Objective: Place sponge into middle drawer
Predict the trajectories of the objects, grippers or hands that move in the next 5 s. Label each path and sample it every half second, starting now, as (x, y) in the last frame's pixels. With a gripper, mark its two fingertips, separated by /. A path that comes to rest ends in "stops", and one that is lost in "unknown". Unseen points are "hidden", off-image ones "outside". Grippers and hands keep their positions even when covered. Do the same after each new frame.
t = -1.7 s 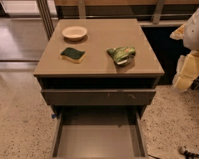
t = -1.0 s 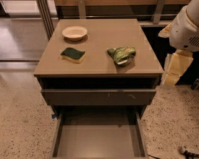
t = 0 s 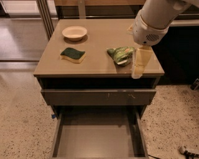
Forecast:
robot gripper: (136, 77)/(127, 31) (132, 76)/(124, 31) (123, 72)/(117, 31) (110, 67)/(107, 30) (102, 65)/(100, 30) (95, 64)/(94, 31) (86, 63)/(86, 32) (78, 63)/(79, 34) (71, 65)/(73, 37) (66, 67)/(70, 39) (68, 69)/(73, 42)

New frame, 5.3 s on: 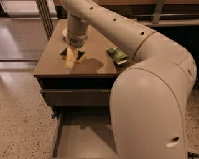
green and yellow sponge: (73, 55) (73, 55) (73, 55) (72, 56) (72, 57) (71, 58) (71, 58) (71, 59) (70, 58) (68, 57) (66, 57)
robot gripper: (69, 71)/(75, 43) (69, 71)/(77, 44) (70, 71)/(79, 45) (71, 69)/(78, 48) (72, 67)/(76, 51) (73, 65)/(75, 54) stops

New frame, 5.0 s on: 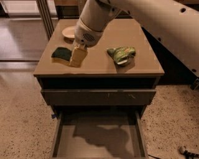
green and yellow sponge: (66, 57) (67, 62) (71, 72) (73, 77) (71, 84) (71, 96) (75, 111) (77, 113) (80, 115) (84, 116) (88, 118)
robot gripper: (74, 66)/(76, 54) (76, 71)/(77, 59) (80, 81)/(81, 69) (82, 86)/(83, 74) (81, 93)/(81, 81) (80, 106)/(81, 93) (83, 122)/(84, 110) (85, 123)/(86, 111) (88, 125)/(89, 114) (91, 127)/(92, 116) (94, 129)/(95, 118)

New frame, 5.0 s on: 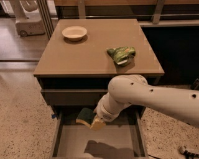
green and yellow sponge: (88, 118) (89, 120) (92, 121) (95, 123) (97, 125) (97, 126) (97, 129) (97, 132) (96, 134) (95, 135) (95, 134)
robot gripper: (94, 129)/(95, 118) (94, 132)/(97, 121) (97, 133)/(99, 122) (99, 135)/(102, 124) (100, 137)/(103, 126) (100, 138)/(103, 127) (99, 140)/(103, 130) (98, 143)/(102, 133) (98, 145)/(101, 136) (97, 145)/(100, 136) (96, 143)/(100, 135)

